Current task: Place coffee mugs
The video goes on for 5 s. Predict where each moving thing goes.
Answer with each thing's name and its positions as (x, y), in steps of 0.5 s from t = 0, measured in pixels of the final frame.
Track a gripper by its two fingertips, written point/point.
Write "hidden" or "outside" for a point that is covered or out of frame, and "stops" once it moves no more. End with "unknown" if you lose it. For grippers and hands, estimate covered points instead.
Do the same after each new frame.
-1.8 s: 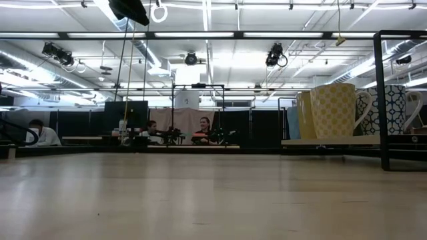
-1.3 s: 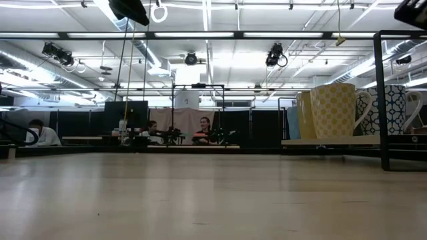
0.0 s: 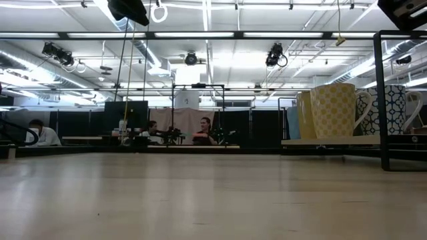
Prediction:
olive green mug: hidden hidden hidden hidden hidden hidden hidden hidden (384, 12) (401, 28) (416, 63)
robot's right gripper: outside outside outside outside outside outside outside outside outside (384, 11)/(383, 12) (403, 43)/(402, 45)

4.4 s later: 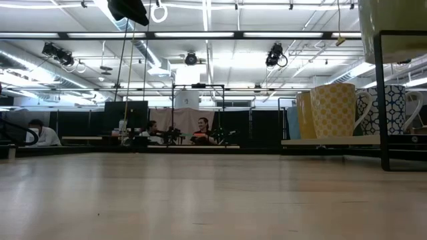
olive green mug: (398, 21) (414, 55) (425, 93) stops
robot's left gripper: (147, 25)/(144, 17) (147, 25)/(144, 17) (147, 25)/(144, 17) (147, 25)/(144, 17) (147, 25)/(144, 17) (147, 25)/(144, 17) (147, 25)/(144, 17) outside outside outside outside
robot's right gripper: (381, 5)/(380, 7) (398, 38)/(398, 39) (415, 67)/(415, 67) (418, 75)/(418, 75) outside outside outside (417, 44)/(416, 52) (408, 32)/(407, 43) (404, 26)/(403, 38) (401, 20)/(399, 33)

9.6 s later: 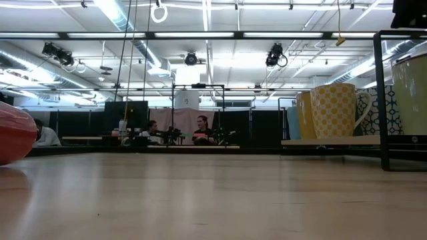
red mug with white handle: (3, 132) (5, 131) (8, 131) (16, 130) (27, 129) (27, 129) (27, 129) (35, 126) (38, 101) (72, 85) (130, 87)
robot's left gripper: outside outside outside outside outside outside outside outside (1, 104)/(1, 104) outside (109, 77)/(111, 76)

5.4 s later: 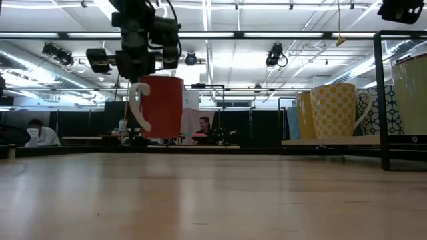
red mug with white handle: (161, 107) (177, 123) (178, 126) (179, 128) stops
robot's left gripper: (137, 89)/(139, 89) (154, 106)/(157, 105) (160, 111)/(164, 110) (157, 105)/(170, 102) (156, 68)/(164, 58) (129, 5)/outside outside (135, 28)/(127, 15) stops
robot's right gripper: outside/(382, 15) outside outside outside outside outside outside (197, 28)/(206, 37) (193, 84)/(203, 89) (196, 102)/(206, 106) (191, 122)/(201, 126)

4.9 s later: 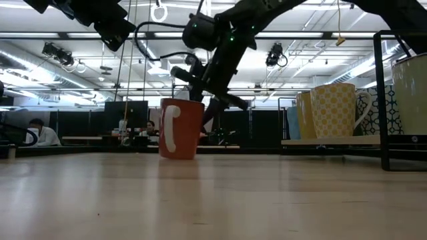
red mug with white handle: (181, 129) (181, 125) (218, 57) (298, 28) (326, 43) (343, 61) (359, 79) (359, 84) (359, 85) (361, 90) (363, 95)
robot's right gripper: (190, 120)/(201, 124) (196, 123)/(198, 124) (221, 69)/(222, 71) (292, 35)/(292, 37) (324, 50)/(324, 51) (344, 62)/(344, 63) (354, 82)/(353, 82) (354, 85)/(353, 86) stops

